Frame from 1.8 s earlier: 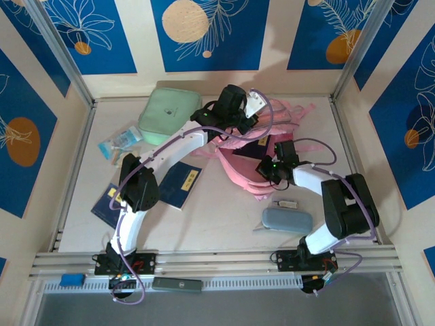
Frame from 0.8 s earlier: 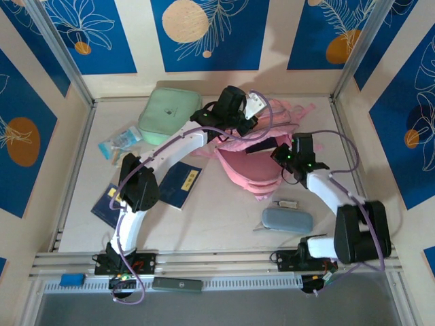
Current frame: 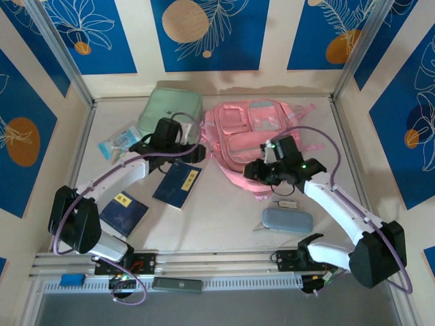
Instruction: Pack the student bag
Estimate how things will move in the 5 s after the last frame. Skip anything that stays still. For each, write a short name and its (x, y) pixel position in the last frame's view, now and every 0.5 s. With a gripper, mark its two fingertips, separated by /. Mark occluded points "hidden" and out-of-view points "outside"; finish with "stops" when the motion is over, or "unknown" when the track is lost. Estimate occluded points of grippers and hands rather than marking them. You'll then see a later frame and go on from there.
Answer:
blue notebook with yellow label: (177, 185) (177, 185) (177, 185) (183, 189) (190, 194) (194, 197) (195, 196) (195, 195) (193, 192) (194, 184) (200, 165)
robot's left gripper: (192, 150)/(205, 152) (162, 169)/(179, 166) (163, 175)/(182, 172) (177, 199)/(196, 195) (175, 203)/(191, 197) (179, 205)/(190, 201) (179, 206)/(190, 202) (179, 206)/(189, 202) (179, 205)/(190, 202) (166, 182)/(180, 177) (186, 166)/(194, 162)
robot's right gripper: (246, 173)/(252, 175) (229, 185)/(239, 187) (239, 178)/(249, 181) (235, 181)/(245, 184) (210, 193)/(221, 194) (206, 195)/(216, 196) (203, 199)/(213, 199) (204, 195)/(211, 195) (206, 194)/(206, 194) (211, 177)/(211, 177) (222, 158)/(222, 158)

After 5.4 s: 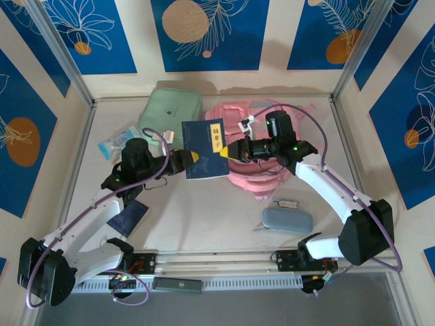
blue notebook with yellow label: (205, 149) (214, 144) (218, 143) (234, 143) (261, 145) (287, 155) (290, 155) (287, 159) (283, 163) (276, 162) (261, 153)
robot's left gripper: (196, 158)/(198, 156) (205, 152)/(206, 152) (208, 151)/(209, 150) (206, 154)/(210, 153) (214, 156)/(225, 162) (242, 151)/(251, 165) (249, 151)/(256, 166) (251, 155)/(252, 156) (248, 128)/(249, 129) (245, 121)/(246, 122) (242, 122)/(242, 122)
robot's right gripper: (223, 153)/(223, 153) (224, 155)/(232, 161) (226, 155)/(229, 158) (231, 159)/(232, 159) (271, 157)/(271, 158) (289, 167)/(289, 168) (291, 167)/(292, 168) (291, 168)/(292, 169) (293, 174)/(294, 175) (271, 176)/(272, 177) (259, 161)/(260, 162)

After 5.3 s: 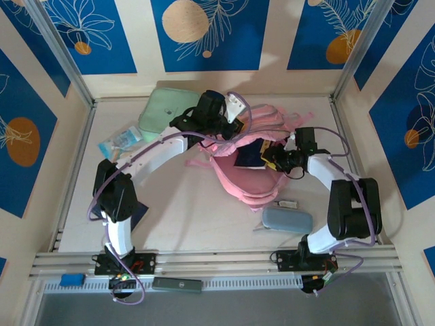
pink backpack: (250, 153) (250, 154) (249, 154) (249, 157) (250, 170) (246, 158) stops
blue notebook with yellow label: (254, 149) (254, 151) (255, 145) hidden (260, 164) hidden hidden hidden hidden hidden hidden
dark navy notebook with yellow label: (120, 210) (120, 210) (120, 210) (120, 210) (120, 210) (120, 210) (120, 210) (120, 210) (121, 209) (128, 205) (158, 195)
thin pale pen: (269, 228) (269, 228) (269, 228) (270, 229) (276, 246) stops
robot's left gripper: (241, 123)/(241, 123) (241, 124)/(242, 124) (242, 125)/(242, 125) (240, 127)/(246, 133) (173, 145)/(184, 144) (165, 154)/(178, 150) (140, 164)/(158, 154) (97, 195)/(116, 176) (97, 222)/(112, 200) (113, 215)/(129, 199) (147, 197)/(167, 189)
robot's right gripper: (263, 157)/(268, 162) (257, 177)/(258, 178) (268, 160)/(269, 160) (269, 163)/(271, 163) (261, 177)/(265, 178) (263, 171)/(267, 173) (259, 187)/(270, 190) (225, 196)/(235, 195) (218, 194)/(227, 194) stops

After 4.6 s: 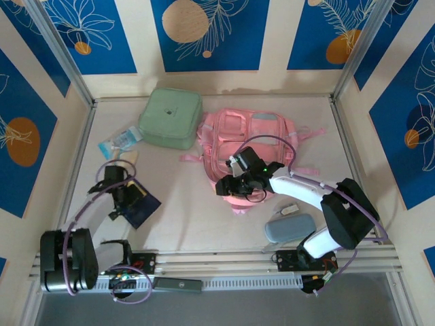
dark navy notebook with yellow label: (134, 202) (167, 192) (173, 191) (172, 191) (172, 191) (171, 190) (171, 190) (172, 189) (177, 181) (191, 170) (206, 159)
robot's left gripper: (119, 211)/(136, 197) (151, 194)/(171, 188) (152, 195)/(168, 186) (155, 204)/(167, 196) (156, 204)/(164, 198) (156, 204)/(164, 198) (156, 203)/(164, 198) (156, 203)/(165, 197) (151, 179)/(166, 170) (174, 161)/(184, 155) (203, 156)/(207, 154)
robot's right gripper: (218, 192)/(228, 192) (215, 190)/(224, 191) (188, 187)/(199, 187) (183, 187)/(193, 187) (180, 190)/(188, 189) (180, 188)/(187, 187) (178, 187)/(183, 186) (180, 186)/(180, 186) (188, 175)/(188, 175) (223, 158)/(223, 158) (230, 155)/(230, 155)

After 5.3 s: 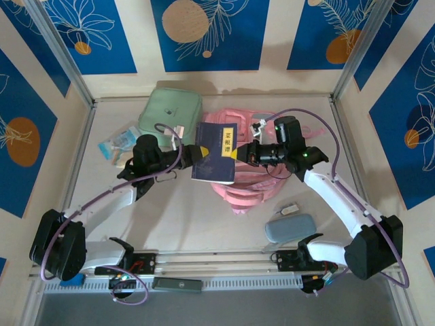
dark navy notebook with yellow label: (215, 153) (218, 148) (221, 144) (224, 139) (223, 141) (255, 143) (279, 155) (285, 155) (285, 156) (289, 156) (298, 166)
robot's left gripper: (207, 152)/(208, 151) (215, 142)/(216, 141) (219, 135)/(219, 134) (215, 141)/(216, 140) (213, 143)/(217, 142) (220, 154)/(232, 163) (231, 161)/(240, 176) (238, 163)/(244, 177) (243, 164)/(244, 165) (247, 141)/(248, 142) (245, 117)/(246, 118)
robot's right gripper: (233, 156)/(233, 156) (233, 154)/(244, 163) (231, 149)/(236, 158) (233, 154)/(236, 158) (236, 155)/(237, 155) (263, 157)/(264, 158) (283, 168)/(284, 169) (288, 168)/(289, 169) (288, 169)/(289, 170) (293, 168)/(294, 169) (293, 183)/(294, 184)

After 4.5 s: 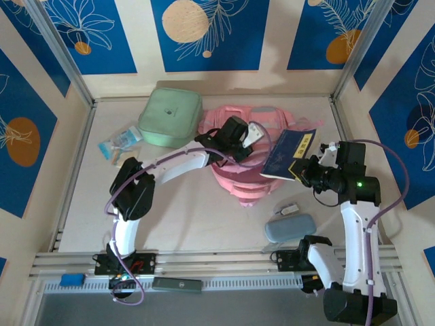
pink backpack: (247, 151) (249, 150) (247, 156) (246, 160) (246, 160) (246, 160) (247, 160) (247, 161) (248, 161) (248, 161) (249, 157)
dark navy notebook with yellow label: (289, 156) (295, 165) (257, 156) (255, 150) (255, 150) (254, 150) hidden hidden hidden hidden hidden
robot's left gripper: (247, 145)/(247, 145) (245, 118)/(246, 119) (244, 127)/(245, 127) (241, 127)/(242, 128) (241, 127)/(243, 128) (242, 128)/(243, 129) (243, 136)/(247, 138) (202, 141)/(213, 140) (201, 153)/(206, 149) (196, 156)/(203, 152) (205, 152)/(205, 152)
robot's right gripper: (292, 168)/(293, 169) (296, 181)/(297, 182) (264, 170)/(265, 171) (264, 160)/(267, 164) (261, 170)/(267, 174) (264, 170)/(264, 170) (272, 166)/(274, 168) (272, 178)/(276, 180) (244, 194)/(248, 195) (242, 199)/(247, 201) (245, 196)/(249, 198)

